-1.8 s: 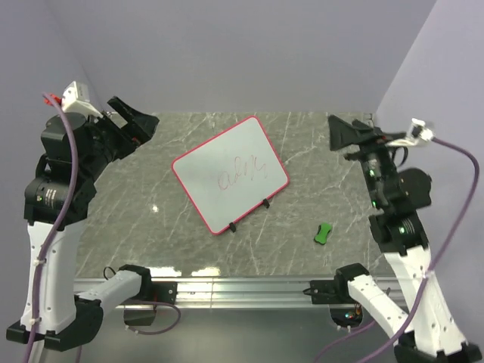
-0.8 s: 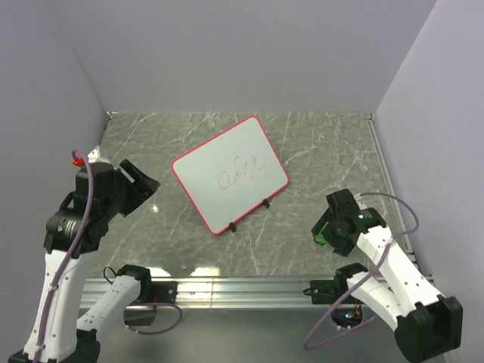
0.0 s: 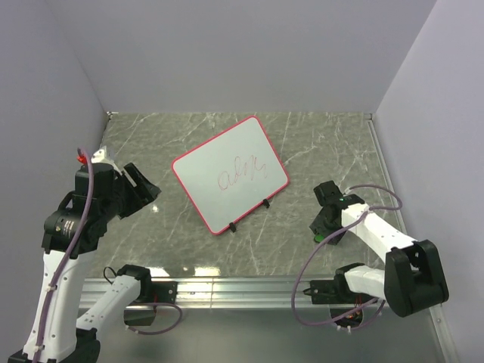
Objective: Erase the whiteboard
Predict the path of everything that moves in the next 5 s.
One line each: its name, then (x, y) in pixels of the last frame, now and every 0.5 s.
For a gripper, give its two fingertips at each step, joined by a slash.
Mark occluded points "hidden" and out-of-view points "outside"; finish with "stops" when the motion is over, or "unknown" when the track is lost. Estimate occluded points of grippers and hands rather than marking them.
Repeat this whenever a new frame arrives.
green eraser: (322, 233) (323, 230) (307, 215) (277, 195) (269, 190) (242, 175) (215, 177) (223, 189) (229, 191) (219, 172) (244, 185)
robot's left gripper: (141, 200)/(159, 189) (141, 200)/(159, 189) (158, 206)/(178, 195) (178, 200)/(190, 194) (181, 191)/(189, 186) (191, 188)/(194, 185) (196, 184)/(197, 183) (196, 185)/(197, 185) (196, 186)/(197, 186) (194, 187)/(195, 187) (193, 189)/(194, 188)
robot's right gripper: (317, 233)/(329, 242) (320, 230)/(327, 234) (305, 217)/(312, 221) (273, 195)/(279, 198) (271, 192)/(277, 195) (240, 181)/(246, 183) (210, 176)/(216, 177) (218, 185)/(224, 187) (235, 200)/(241, 202) (208, 164)/(214, 166) (245, 189)/(251, 192)

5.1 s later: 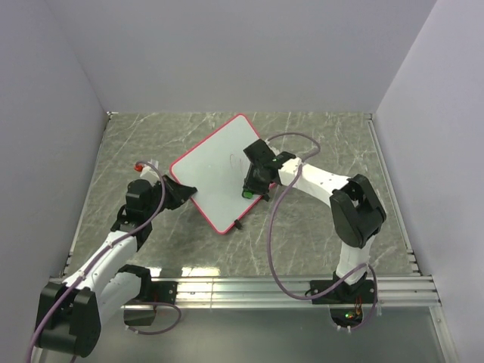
green eraser: (250, 189) (216, 159) (229, 151) (248, 170) (220, 151) (252, 167) (253, 166) (229, 141) (257, 159) (260, 158) (293, 179)
robot's right gripper: (246, 190)/(251, 192) (214, 164)/(220, 166) (223, 150)/(228, 154) (244, 171)/(249, 174) (216, 151)/(221, 155) (246, 165)/(250, 169) (252, 169)/(257, 172) (225, 141)/(228, 145) (260, 163)/(264, 168) (252, 154)/(256, 158) (300, 173)/(304, 178)

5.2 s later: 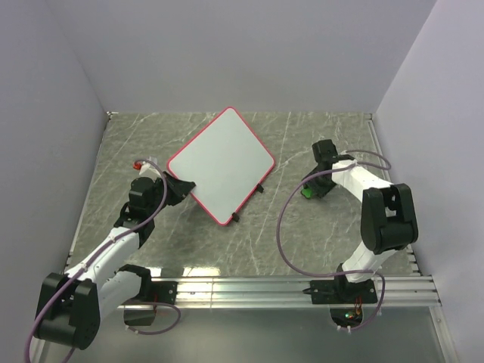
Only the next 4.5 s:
robot's left gripper: (191, 185)/(192, 184) (187, 190)/(190, 188) (185, 192)/(191, 189) (182, 199)/(191, 195) (176, 203)/(188, 197) (164, 187)/(182, 180) (160, 173)/(182, 166) (163, 165)/(186, 158) (153, 160)/(178, 153) (145, 158)/(171, 150)
robot's right gripper: (306, 188)/(314, 196) (306, 192)/(320, 205) (306, 191)/(321, 204) (305, 186)/(321, 201) (304, 176)/(321, 191) (244, 170)/(265, 174) (268, 180)/(292, 179) (284, 185)/(308, 184) (284, 178)/(308, 178) (285, 174)/(310, 174)

